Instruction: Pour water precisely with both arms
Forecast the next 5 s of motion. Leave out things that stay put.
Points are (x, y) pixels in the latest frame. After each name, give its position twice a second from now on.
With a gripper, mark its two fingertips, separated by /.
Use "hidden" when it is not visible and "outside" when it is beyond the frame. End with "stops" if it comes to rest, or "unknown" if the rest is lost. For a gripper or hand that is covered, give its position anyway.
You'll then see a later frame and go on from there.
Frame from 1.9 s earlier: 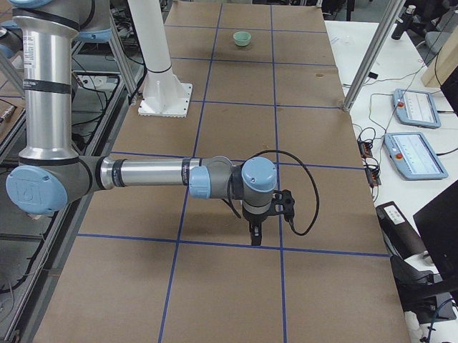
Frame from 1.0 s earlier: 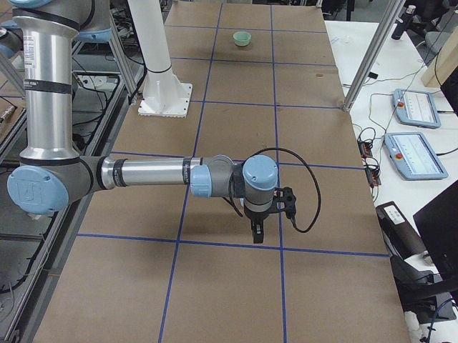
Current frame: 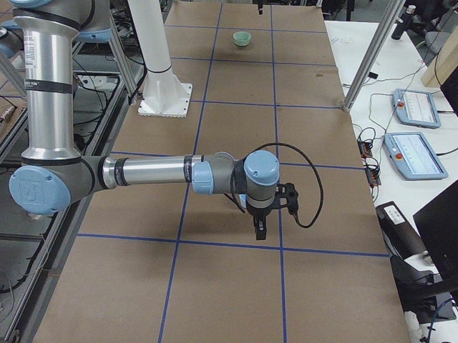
pale green bowl: (242, 39) (242, 39) (242, 39) (242, 39) (241, 40) (245, 44) (257, 55) (263, 68) (260, 86) (257, 97) (256, 100)
robot's left gripper: (259, 11)/(259, 16) (251, 27)/(252, 32) (247, 31)/(247, 36) (243, 31)/(243, 36) (241, 36)/(241, 37) (242, 36)/(242, 36) (259, 38)/(259, 38) (258, 71)/(258, 71) (255, 88)/(255, 88) (254, 92)/(254, 92) (254, 89)/(257, 94)

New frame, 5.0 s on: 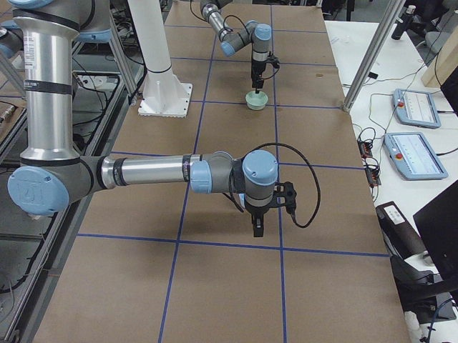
robot's left gripper: (254, 88)/(257, 93) (265, 63)/(270, 70) (267, 49)/(271, 57) stops
robot's right gripper: (255, 206)/(257, 231) (259, 195)/(260, 219) (244, 185)/(240, 206) (238, 182)/(231, 201) (236, 175)/(229, 192) (236, 178)/(228, 194) (239, 185)/(232, 200) (244, 187)/(237, 201) (245, 187)/(240, 201) (247, 189)/(242, 203) (247, 192)/(241, 206)

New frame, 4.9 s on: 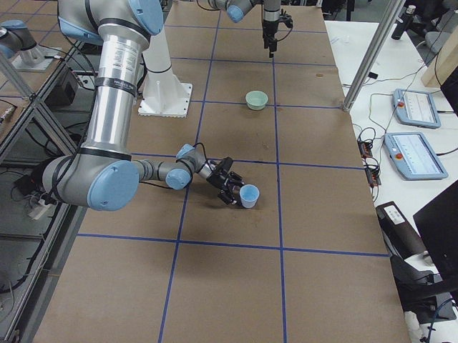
light blue cup: (248, 197) (248, 197) (249, 197) (252, 197) (254, 196) (255, 193) (259, 184) (262, 171) (261, 149) (260, 127) (257, 112)
robot's left gripper: (266, 50)/(271, 58) (266, 50)/(271, 58) (266, 50)/(271, 58) (266, 50)/(270, 58) (266, 50)/(270, 58) (265, 50)/(270, 58) (265, 50)/(270, 58) (265, 50)/(270, 59) (265, 50)/(270, 59) (268, 46)/(272, 54) (269, 34)/(271, 42)
robot's right gripper: (247, 191)/(241, 205) (247, 193)/(242, 207) (249, 194)/(243, 208) (250, 196)/(245, 208) (253, 195)/(248, 205) (255, 192)/(250, 203) (258, 184)/(254, 196) (260, 170)/(259, 182) (261, 147)/(264, 157) (257, 125)/(262, 134) (248, 113)/(256, 121)

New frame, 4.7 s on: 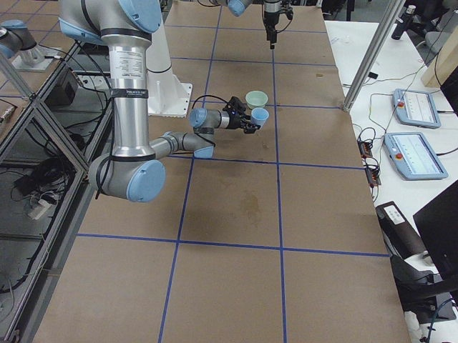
light blue cup: (259, 117) (255, 108) (252, 99) (250, 94) (251, 94) (250, 94) (250, 95) (250, 95) (250, 94) stops
robot's left gripper: (268, 41)/(271, 49) (270, 30)/(271, 38) (271, 28)/(272, 36) stops
robot's right gripper: (253, 119)/(259, 127) (245, 112)/(253, 118) (242, 99)/(252, 104) (243, 95)/(253, 100) (245, 95)/(255, 98) (243, 97)/(253, 100) (244, 96)/(254, 98) (244, 97)/(255, 98) (244, 97)/(255, 98) (245, 99)/(257, 99) (247, 94)/(259, 93)

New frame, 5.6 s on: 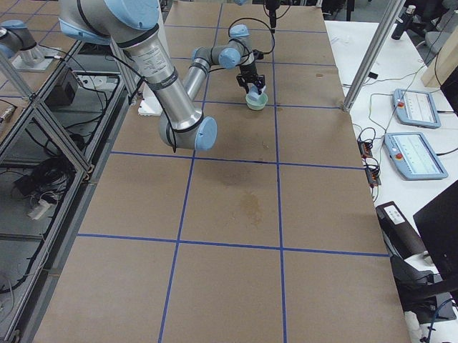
light blue cup: (255, 92) (262, 88) (270, 99) (278, 121) (269, 136) (256, 151) (247, 162) (245, 165) (244, 168) stops
robot's right gripper: (248, 93)/(259, 94) (251, 86)/(260, 91) (262, 94)/(268, 101) (274, 119)/(273, 128) (266, 149)/(261, 159) (252, 157)/(247, 167) (246, 162)/(242, 172) (245, 164)/(241, 174) (245, 169)/(241, 179) stops

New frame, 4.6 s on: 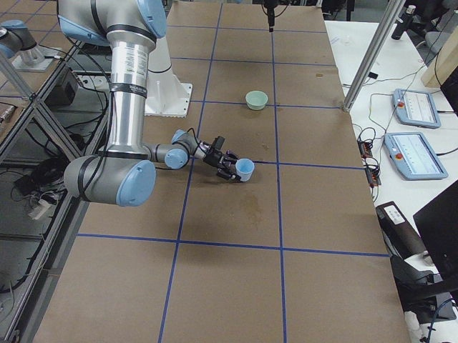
robot's left gripper: (269, 24)/(270, 32) (269, 24)/(270, 32) (269, 24)/(270, 32) (268, 23)/(269, 31) (267, 21)/(268, 30) (267, 22)/(268, 30) (264, 40)/(265, 47) (260, 66)/(262, 73) (256, 82)/(257, 89) (255, 87)/(256, 94) (255, 93)/(256, 98)
robot's right gripper: (244, 168)/(241, 179) (244, 165)/(239, 179) (242, 162)/(237, 176) (236, 163)/(231, 177) (231, 155)/(227, 169) (236, 144)/(233, 157) (251, 148)/(251, 160) (264, 164)/(269, 181) (269, 175)/(275, 196) stops

